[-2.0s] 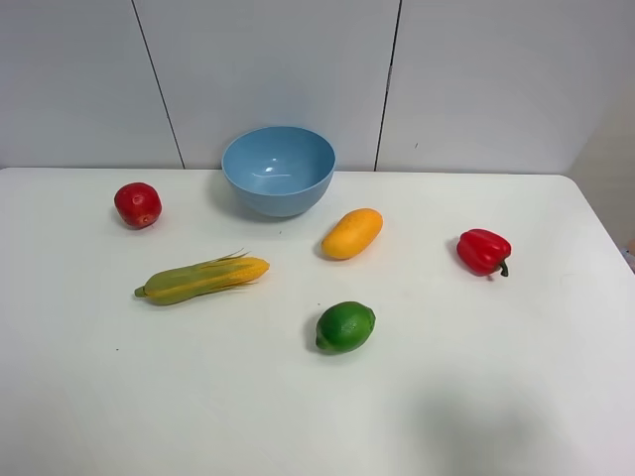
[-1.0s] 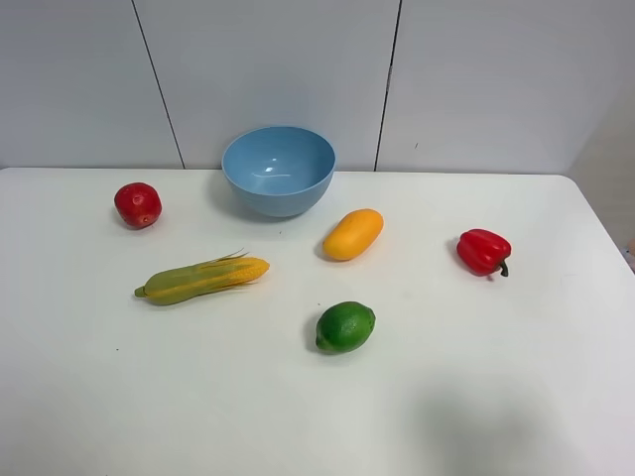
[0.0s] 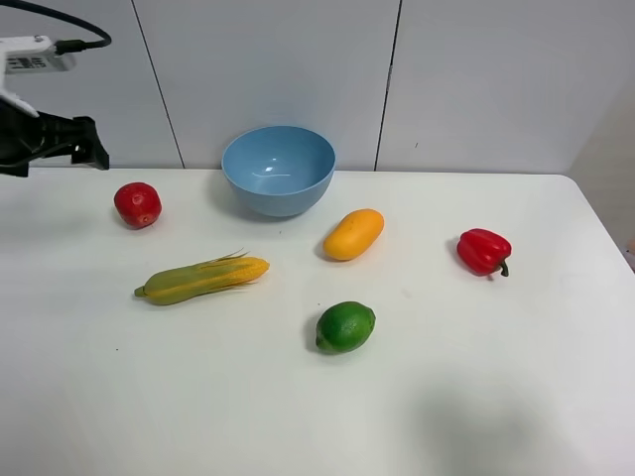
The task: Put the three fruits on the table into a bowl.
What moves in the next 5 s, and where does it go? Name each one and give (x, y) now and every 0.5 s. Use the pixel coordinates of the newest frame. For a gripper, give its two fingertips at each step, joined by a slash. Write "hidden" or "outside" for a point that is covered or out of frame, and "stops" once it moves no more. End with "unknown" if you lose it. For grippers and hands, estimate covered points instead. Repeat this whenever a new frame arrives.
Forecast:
red pomegranate: (138, 205) (138, 205) (138, 205) (138, 205) (138, 205) (139, 205) (141, 191) (143, 148) (220, 110) (268, 144) (283, 174)
left gripper: (106, 169)/(25, 177) (161, 177)/(93, 179) (159, 187)/(94, 184) (157, 196)/(95, 188) (162, 199)/(101, 192) (164, 208)/(109, 201) (165, 202)/(117, 195) (169, 161)/(123, 155) (242, 128)/(202, 123) (285, 154)/(246, 149) (275, 151)/(221, 142)

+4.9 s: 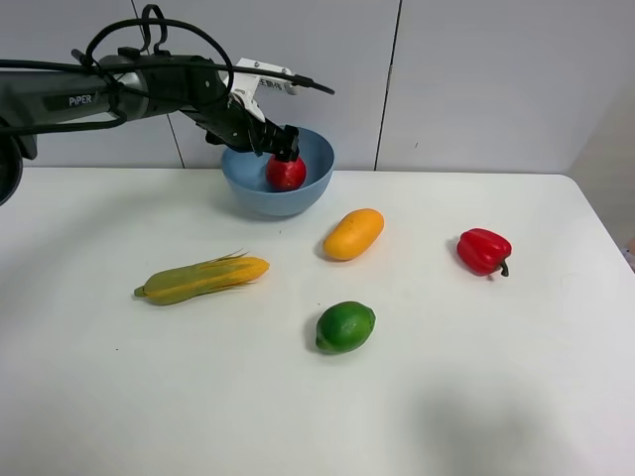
red pomegranate: (286, 173) (271, 184) stops
left gripper: (292, 161)/(241, 152) (190, 105)/(123, 91) outside outside outside outside outside outside outside outside outside

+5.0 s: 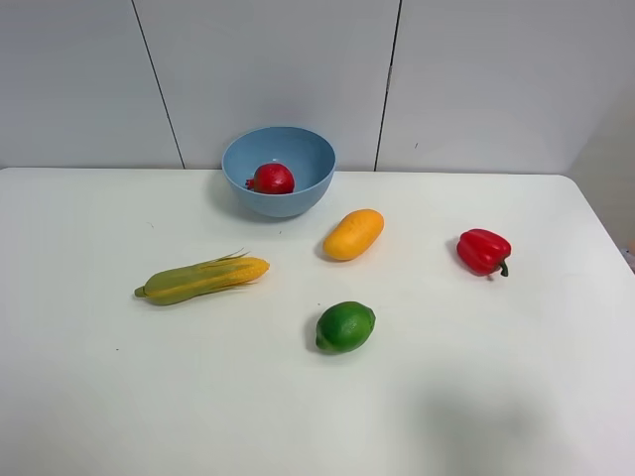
yellow-orange mango: (353, 234) (353, 234) (353, 234) (353, 234) (353, 234) (353, 234) (353, 234) (353, 234) (353, 236) (366, 225) (335, 189)
right gripper: outside (616, 245)/(633, 267) (502, 184)/(571, 201) (402, 187)/(476, 204) (359, 206)/(428, 226) (333, 218)/(397, 242) (328, 215)/(387, 243) (328, 222)/(385, 250) (331, 235)/(384, 260) (344, 231)/(386, 239) (317, 200)/(355, 204)

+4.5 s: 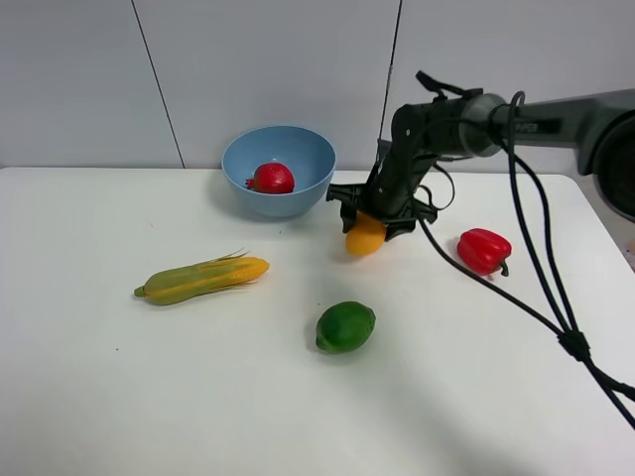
yellow-orange mango: (367, 226) (336, 190) (305, 154) (283, 131) (297, 162) (303, 175) stops
right gripper: (345, 232)/(387, 240) (318, 202)/(356, 205) (290, 171)/(325, 171) (267, 143)/(304, 138) (262, 125)/(326, 113) (269, 152)/(335, 130) (292, 240)/(349, 197) (328, 301)/(355, 248) (352, 324)/(353, 276) (352, 345)/(347, 296) (353, 361)/(344, 308)

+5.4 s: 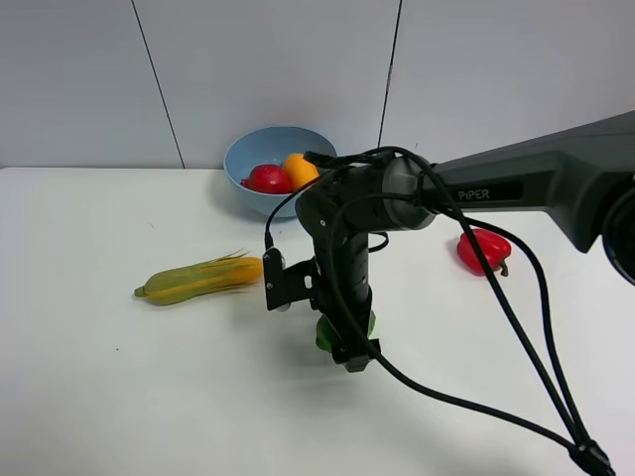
green lime: (345, 327) (357, 332) (291, 187) (286, 161) (282, 144) (283, 159) (284, 174) (285, 186) stops
right gripper: (357, 370)/(345, 315) (371, 362)/(352, 319) (279, 227)/(308, 185) (273, 192)/(302, 165) (282, 162)/(315, 146) (335, 153)/(388, 135) (389, 143)/(460, 123) (432, 136)/(518, 114) outside outside outside

